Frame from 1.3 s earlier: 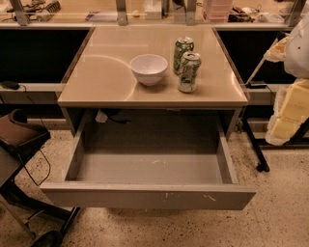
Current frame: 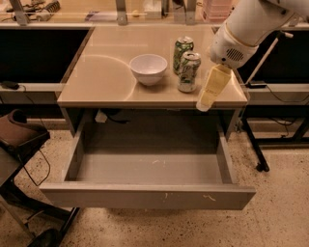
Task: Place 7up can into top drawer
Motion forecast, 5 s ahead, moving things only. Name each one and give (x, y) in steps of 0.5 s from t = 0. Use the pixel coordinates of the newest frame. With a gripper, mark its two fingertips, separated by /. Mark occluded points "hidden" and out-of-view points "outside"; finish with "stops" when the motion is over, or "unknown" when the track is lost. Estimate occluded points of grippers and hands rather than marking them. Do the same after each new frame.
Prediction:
silver and green 7up can: (189, 72) (189, 72) (189, 72) (189, 72) (189, 72) (189, 72) (189, 72) (188, 73) (186, 75) (190, 77) (203, 84)
robot gripper: (202, 107)/(209, 53) (203, 104)/(210, 51) (201, 98)/(211, 49) (197, 89)/(213, 47) (193, 81)/(214, 45) (184, 84)/(198, 54) (180, 84)/(191, 58) (179, 80)/(187, 62) (178, 78)/(185, 65) (182, 81)/(188, 67) (194, 89)/(201, 73)

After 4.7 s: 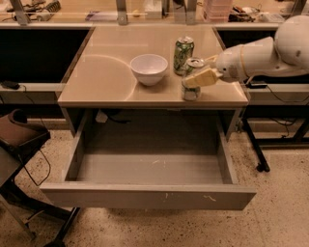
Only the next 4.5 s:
silver and green 7up can: (193, 79) (209, 97) (211, 124) (201, 138) (186, 137) (180, 147) (171, 165) (172, 163) (172, 161) (172, 160)
robot gripper: (185, 83)/(191, 69) (199, 102)/(207, 86) (202, 130)/(208, 114) (194, 145)/(198, 129) (179, 144)/(183, 129) (173, 155)/(178, 138) (163, 174)/(168, 156) (163, 171)/(170, 153) (164, 168)/(171, 151) (164, 167)/(171, 150)

